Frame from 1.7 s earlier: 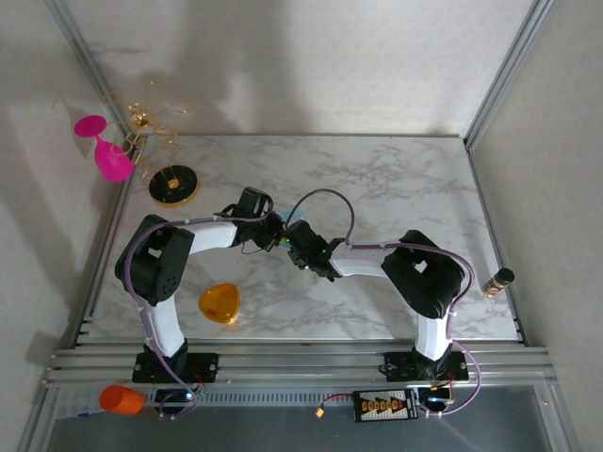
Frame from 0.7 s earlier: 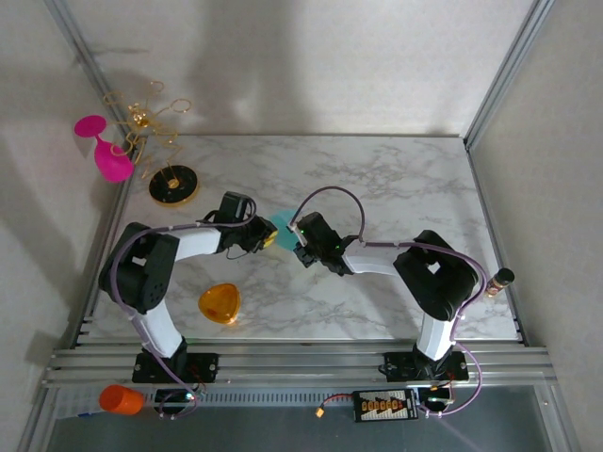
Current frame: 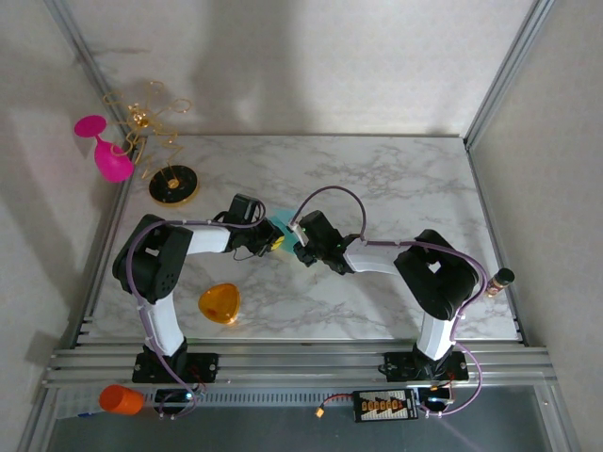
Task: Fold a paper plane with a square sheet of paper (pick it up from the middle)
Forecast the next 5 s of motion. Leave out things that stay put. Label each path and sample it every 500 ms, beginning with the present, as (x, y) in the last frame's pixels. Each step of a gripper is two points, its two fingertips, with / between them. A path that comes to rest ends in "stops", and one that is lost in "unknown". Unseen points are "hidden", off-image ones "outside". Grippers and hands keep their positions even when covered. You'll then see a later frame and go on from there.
robot's left gripper: (281, 241)/(283, 238) (281, 241)/(283, 238) (281, 241)/(283, 238) (281, 241)/(283, 238) (279, 241)/(282, 238) (283, 234)/(288, 228) (286, 235)/(292, 229) (289, 239)/(295, 234) stops

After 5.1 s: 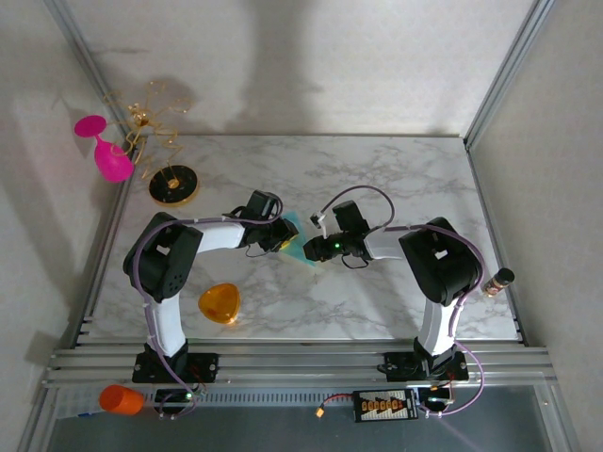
robot's left gripper: (288, 242)/(295, 236) (288, 242)/(295, 236) (288, 242)/(295, 236) (288, 241)/(295, 235) (287, 230)/(292, 226) (293, 231)/(295, 229) (294, 235)/(296, 233) stops

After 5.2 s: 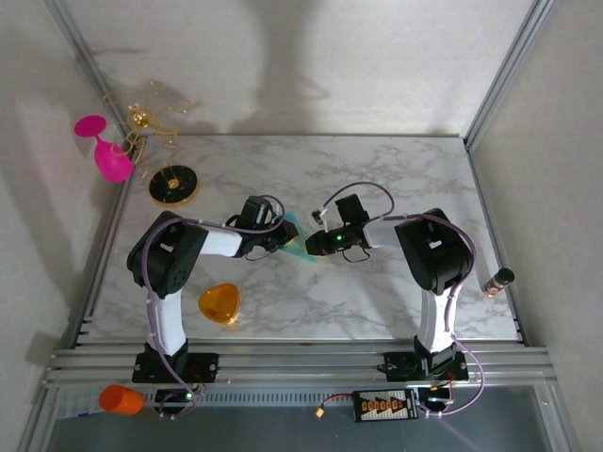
robot's right gripper: (304, 251)/(306, 251) (304, 251)/(307, 251) (307, 255)/(309, 255) (308, 242)/(312, 242) (303, 250)/(304, 249) (305, 252)/(306, 252) (307, 254)/(307, 254) (307, 254)/(308, 254) (310, 259)/(311, 259) stops

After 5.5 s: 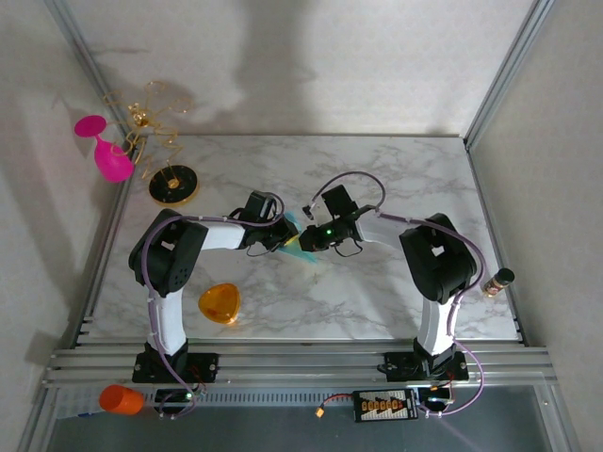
robot's left gripper: (295, 237)/(297, 235) (295, 237)/(297, 235) (295, 237)/(297, 235) (295, 237)/(297, 235) (295, 236)/(298, 234) (292, 227)/(295, 224) (283, 221)/(286, 219) (279, 222)/(282, 220) (273, 219)/(276, 217) (255, 199)/(258, 197) (288, 220)/(290, 219)

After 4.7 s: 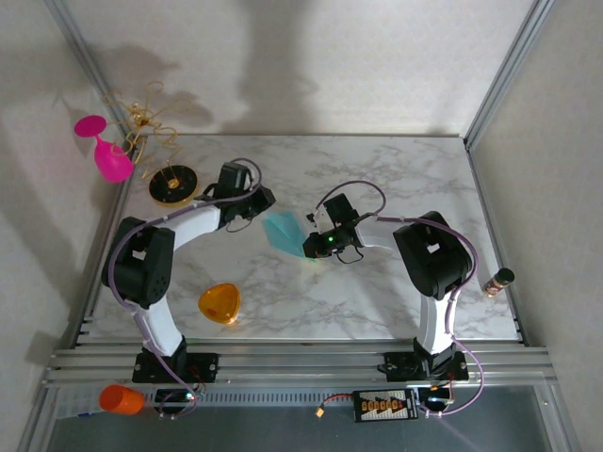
robot's left gripper: (271, 202)/(274, 200) (287, 226)/(289, 225) (284, 228)/(285, 228) (284, 227)/(285, 226) (284, 227)/(285, 226) (285, 225)/(288, 223) (292, 228)/(293, 228) (291, 234)/(292, 234) (279, 226)/(280, 225) (256, 204)/(257, 203) (281, 218)/(283, 217)
robot's right gripper: (305, 255)/(306, 255) (305, 255)/(306, 255) (305, 255)/(306, 255) (300, 243)/(301, 243) (296, 243)/(297, 243) (298, 245)/(298, 245) stops

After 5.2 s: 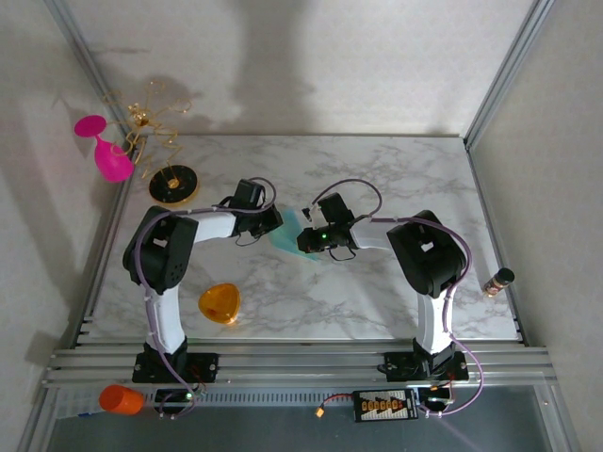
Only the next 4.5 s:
robot's left gripper: (280, 223)/(281, 222) (279, 224)/(279, 224) (279, 223)/(280, 223) (279, 224)/(279, 223) (279, 224)/(279, 223) (279, 224)/(280, 223) (281, 225)/(283, 224) (296, 236)/(299, 236) (285, 229)/(289, 228) (262, 209)/(267, 208)
robot's right gripper: (300, 248)/(300, 248) (296, 245)/(297, 245) (293, 243)/(294, 243) (305, 253)/(305, 253) (317, 263)/(318, 263) (306, 243)/(307, 243) stops

